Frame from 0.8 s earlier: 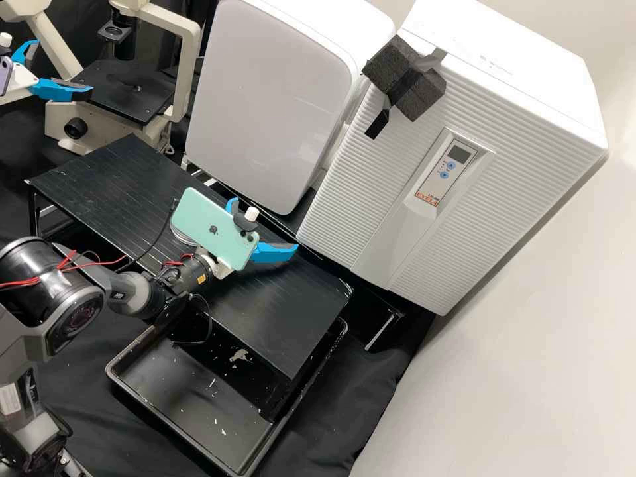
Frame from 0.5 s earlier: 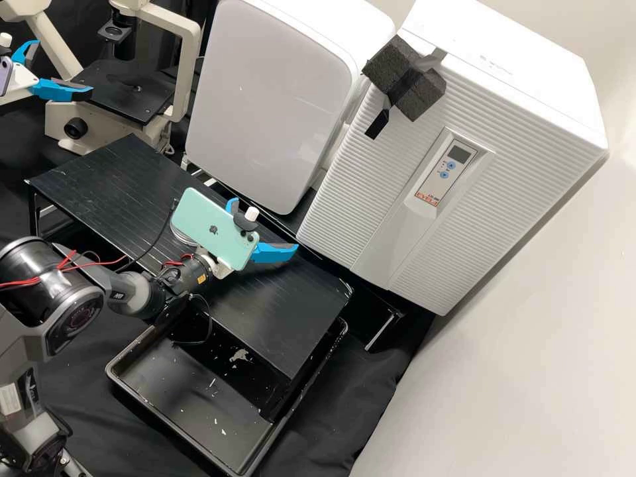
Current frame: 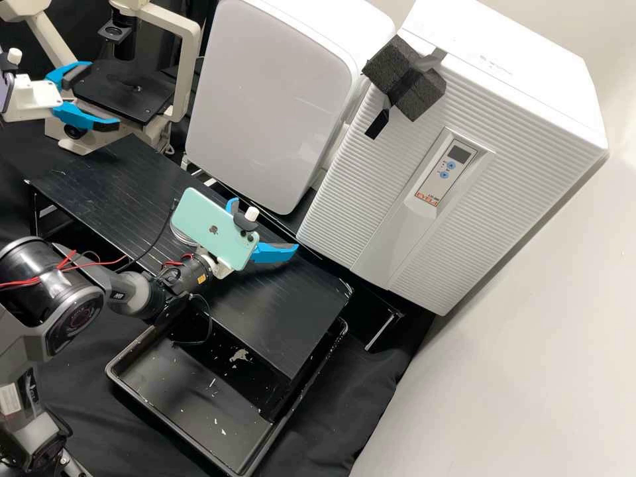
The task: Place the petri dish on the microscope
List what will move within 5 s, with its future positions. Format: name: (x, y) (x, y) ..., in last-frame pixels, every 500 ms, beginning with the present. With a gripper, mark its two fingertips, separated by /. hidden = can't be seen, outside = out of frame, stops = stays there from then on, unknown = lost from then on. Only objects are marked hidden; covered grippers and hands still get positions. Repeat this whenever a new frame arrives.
clear petri dish: (194, 228) (194, 228) (194, 228) (194, 228) (194, 228) (194, 228) (195, 227) (196, 226) (182, 193) (160, 139) (140, 107)
left gripper: (91, 63)/(120, 123) (153, 126)/(149, 186) (187, 167)/(169, 228) (201, 188)/(182, 248) (210, 196)/(189, 255) (212, 200)/(193, 255) (213, 207)/(197, 250) (212, 211)/(200, 247) (194, 176)/(188, 212) (166, 117)/(170, 155) (140, 84)/(154, 120)

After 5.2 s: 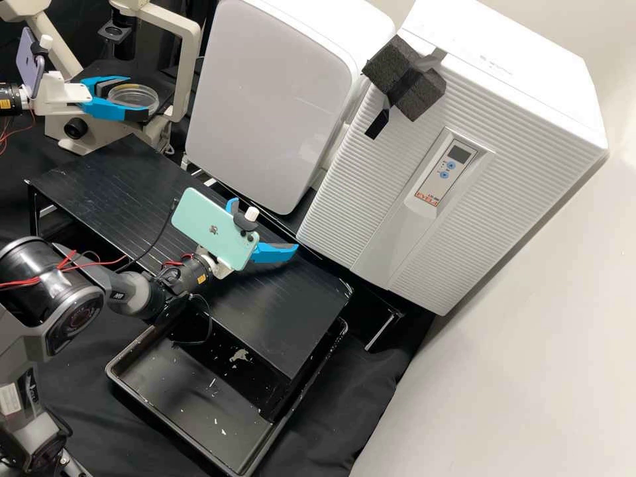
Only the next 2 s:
clear petri dish: (133, 99) (114, 84) (117, 79) (123, 80) (123, 80)
left gripper: (130, 78)/(149, 111) (106, 63)/(135, 96) (106, 59)/(139, 91) (112, 59)/(144, 93) (105, 59)/(142, 97)

